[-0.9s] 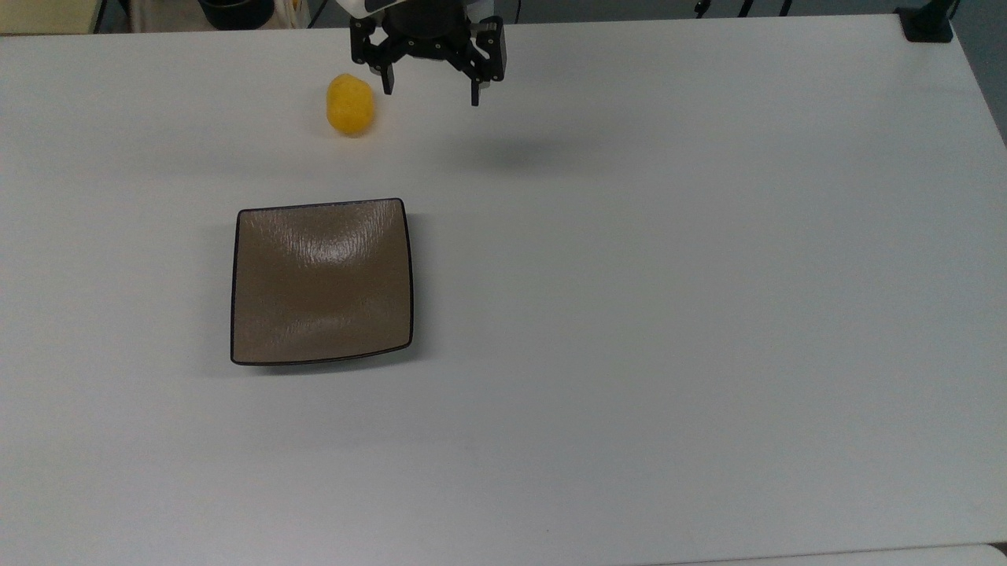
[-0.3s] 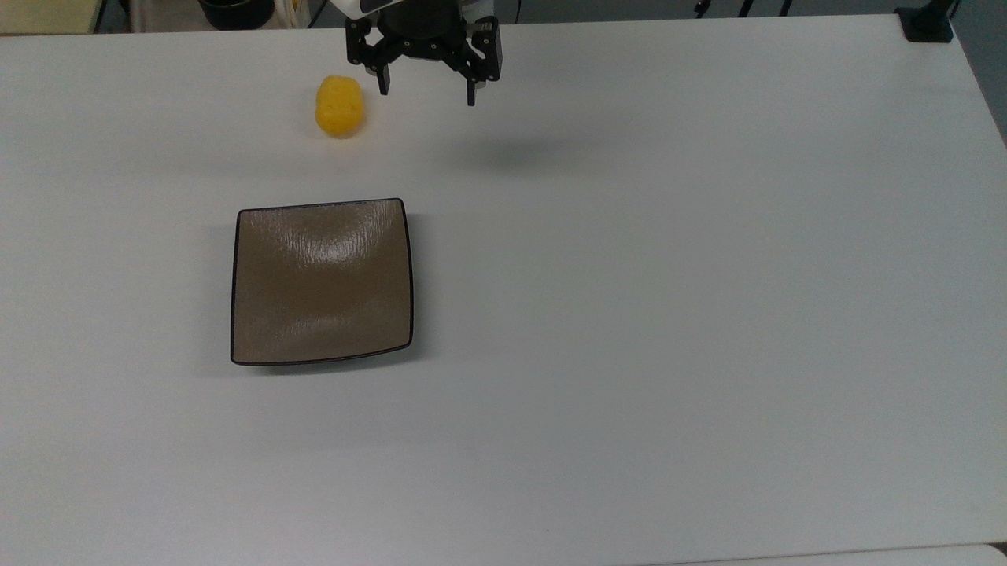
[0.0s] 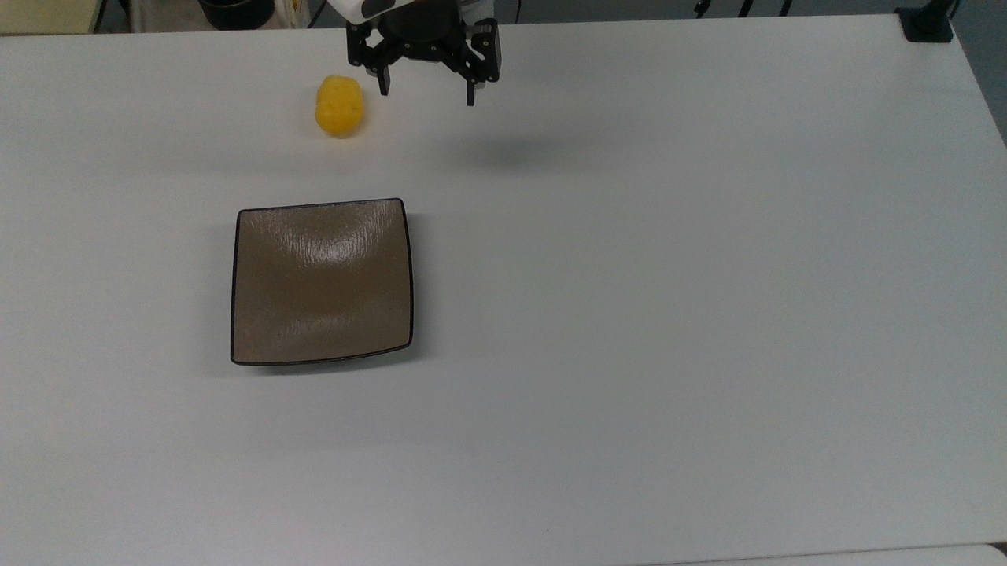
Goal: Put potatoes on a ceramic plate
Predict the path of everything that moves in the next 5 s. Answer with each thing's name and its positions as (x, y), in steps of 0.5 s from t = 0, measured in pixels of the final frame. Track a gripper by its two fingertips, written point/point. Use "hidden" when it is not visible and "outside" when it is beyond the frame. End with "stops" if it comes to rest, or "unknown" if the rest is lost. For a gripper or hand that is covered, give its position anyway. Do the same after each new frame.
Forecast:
yellow potato: (340, 105) (340, 105) (340, 105) (340, 105) (340, 105) (340, 105) (337, 106) (324, 113) (315, 131) (316, 208) (333, 279)
gripper: (388, 88)/(467, 97) (365, 76)/(440, 73) (331, 54)/(402, 51) (309, 69)/(375, 71) (304, 87)/(367, 90) (306, 103)/(366, 106) (317, 110)/(358, 112) (301, 118)/(344, 120) (297, 134)/(342, 137) (301, 207)/(343, 217) (275, 216)/(336, 233)

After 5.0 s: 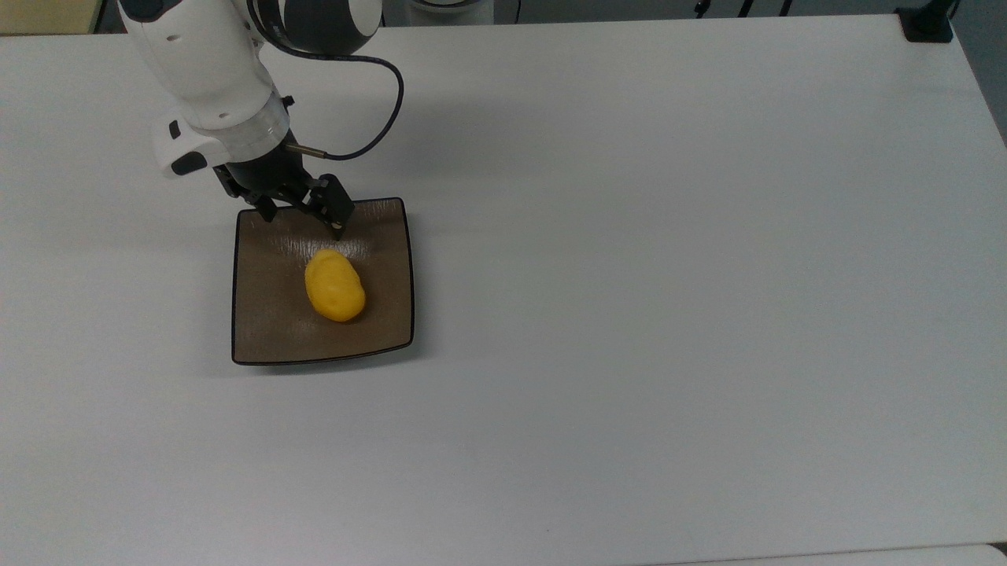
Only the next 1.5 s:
gripper: (275, 216)/(336, 233) (277, 177)/(342, 193) (284, 122)/(357, 137) (283, 84)/(361, 95)

